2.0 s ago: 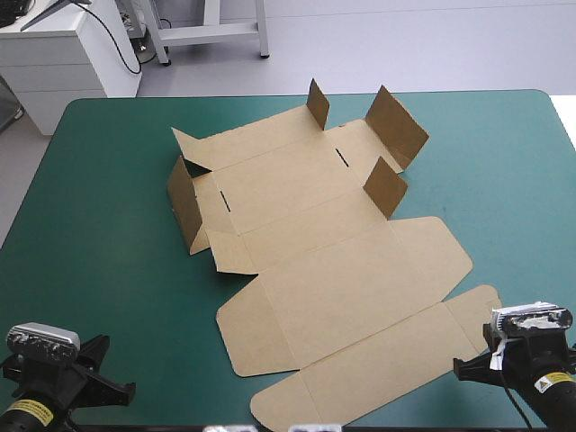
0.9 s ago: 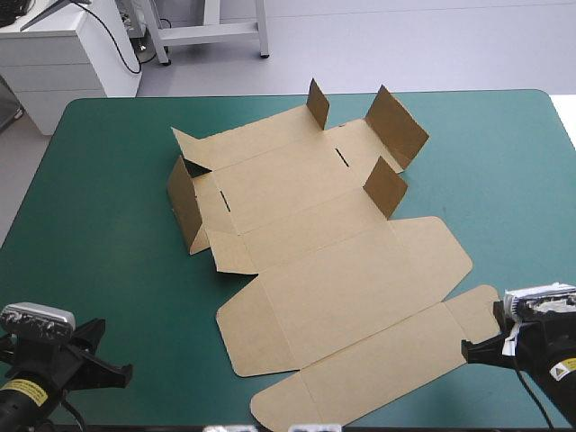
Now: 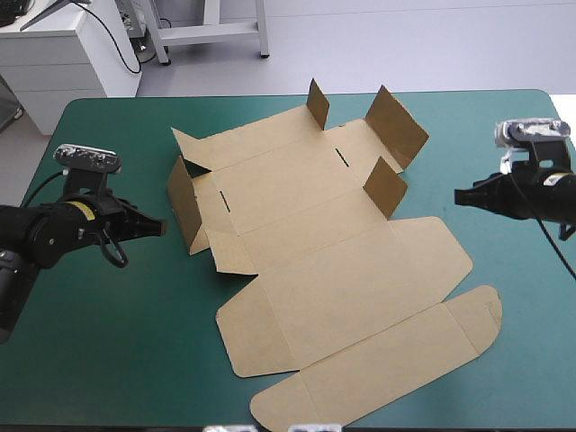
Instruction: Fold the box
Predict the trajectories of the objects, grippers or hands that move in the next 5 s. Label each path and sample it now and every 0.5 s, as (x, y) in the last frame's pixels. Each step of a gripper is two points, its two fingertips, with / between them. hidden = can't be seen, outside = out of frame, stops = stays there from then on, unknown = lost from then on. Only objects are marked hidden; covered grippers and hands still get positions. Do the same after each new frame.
brown cardboard box: (331, 255) (331, 255) (331, 255) (331, 255) (331, 255) (334, 254) (306, 257) (291, 272) (280, 290) stops
left gripper: (165, 227)/(128, 206) (172, 222)/(141, 211) (174, 229)/(142, 217) (175, 232)/(143, 219) (176, 232)/(143, 220) (175, 234)/(142, 222) (164, 241)/(127, 224) (161, 246)/(123, 228) (160, 250)/(122, 232) stops
right gripper: (456, 196)/(482, 185) (436, 142)/(464, 130) (388, 157)/(414, 155) (372, 172)/(396, 175) (370, 185)/(388, 190) (368, 189)/(382, 193) (338, 201)/(340, 192) (316, 217)/(314, 201) (296, 233)/(295, 213) (292, 227)/(294, 205) (319, 212)/(323, 187)

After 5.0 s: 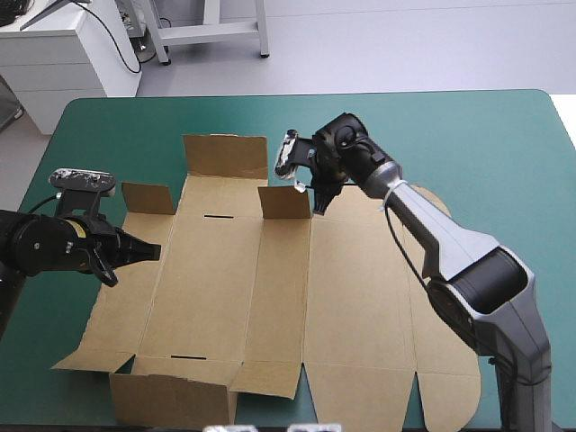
left gripper: (159, 252)/(122, 233) (148, 247)/(111, 231) (113, 239)/(76, 232) (73, 247)/(71, 224) (82, 248)/(75, 224) (100, 252)/(86, 241) (117, 258)/(99, 262) (133, 263)/(112, 279) (145, 261)/(127, 274) (157, 259)/(142, 269) (158, 263)/(149, 269)
right gripper: (319, 212)/(322, 187) (367, 183)/(388, 163) (408, 189)/(435, 172) (413, 208)/(442, 189) (404, 205)/(434, 186) (403, 206)/(432, 186) (403, 209)/(433, 189) (403, 211)/(433, 191) (401, 210)/(431, 190) stops

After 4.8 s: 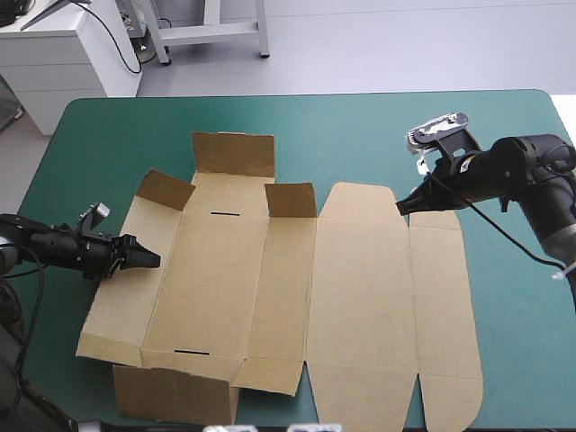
brown cardboard box: (285, 290) (285, 290) (287, 291) (299, 276) (311, 261) (319, 264) (326, 277) (350, 289) (367, 297) stops
left gripper: (160, 261)/(149, 268) (154, 266)/(149, 270) (154, 265)/(149, 269) (179, 227)/(174, 223) (205, 190)/(199, 177) (249, 166)/(244, 144) (303, 151)/(302, 118) (333, 162)/(333, 126) (351, 173)/(350, 138) (357, 178)/(356, 145) (361, 182)/(361, 152)
right gripper: (398, 208)/(428, 188) (400, 209)/(429, 189) (400, 209)/(429, 189) (404, 207)/(434, 187) (409, 205)/(439, 185) (418, 201)/(449, 182) (429, 195)/(461, 177) (430, 186)/(464, 172) (434, 176)/(469, 164) (446, 166)/(480, 156) (455, 162)/(486, 154)

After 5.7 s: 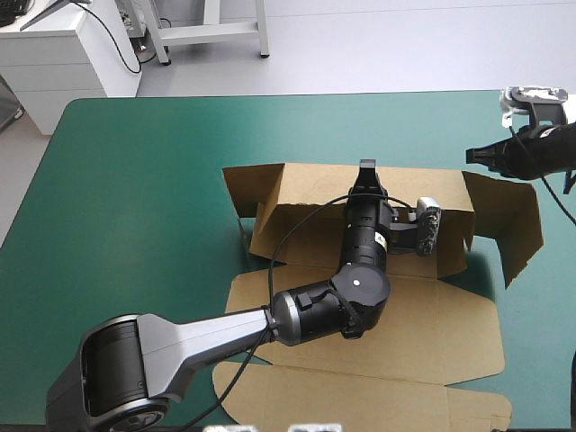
right gripper: (467, 156)/(495, 150) (459, 192)/(485, 185) (453, 223)/(476, 213) (450, 247)/(468, 229) (448, 269)/(455, 246) (446, 283)/(439, 257) (439, 269)/(431, 244) (432, 253)/(422, 231) (427, 235)/(417, 212) stops

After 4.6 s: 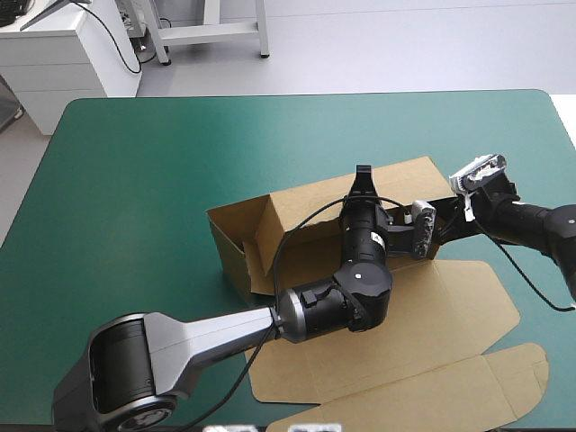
brown cardboard box: (371, 301) (372, 301) (372, 301) (373, 300) (373, 297) (371, 296) (367, 296) (344, 296) (337, 279) (330, 269) (330, 269)
left gripper: (364, 191)/(364, 166) (366, 192)/(366, 167) (373, 195)/(370, 167) (391, 210)/(385, 179) (422, 237)/(415, 209) (361, 168)/(327, 151) (234, 153)/(118, 90) (133, 152)/(95, 141) (149, 169)/(111, 158) (151, 174)/(113, 162) (150, 177)/(112, 165)
right gripper: (432, 241)/(419, 213) (428, 237)/(417, 216) (424, 232)/(415, 218) (420, 225)/(415, 220) (420, 222)/(419, 217) (420, 220)/(421, 216) (418, 224)/(421, 220) (383, 197)/(389, 194) (363, 173)/(373, 172) (363, 156)/(384, 156) (367, 153)/(390, 153)

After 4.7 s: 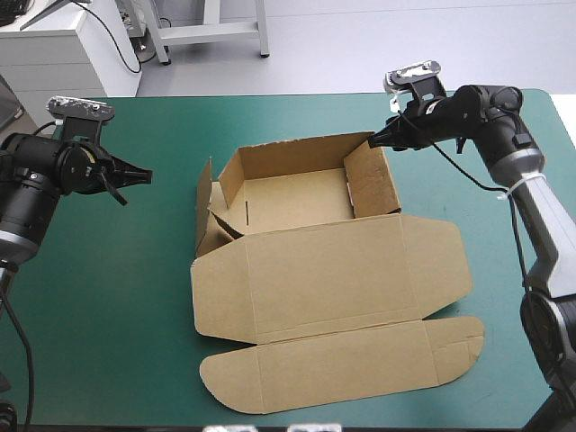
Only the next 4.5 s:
brown cardboard box: (330, 269) (330, 269) (334, 273) (337, 272) (343, 259) (352, 240) (339, 225) (322, 219) (310, 212) (306, 214)
left gripper: (150, 176)/(112, 164) (150, 178)/(112, 166) (154, 178)/(117, 167) (148, 175)/(112, 166) (118, 170)/(96, 161) (105, 170)/(114, 155) (164, 156)/(158, 152) (177, 154)/(172, 149) (181, 154)/(176, 148) (203, 173)/(201, 165)
right gripper: (369, 141)/(392, 135) (365, 162)/(389, 166) (359, 172)/(377, 176) (356, 172)/(370, 174) (365, 151)/(378, 153) (398, 134)/(411, 136) (417, 129)/(428, 132) (382, 131)/(394, 133) (369, 127)/(381, 129) (358, 129)/(370, 131)

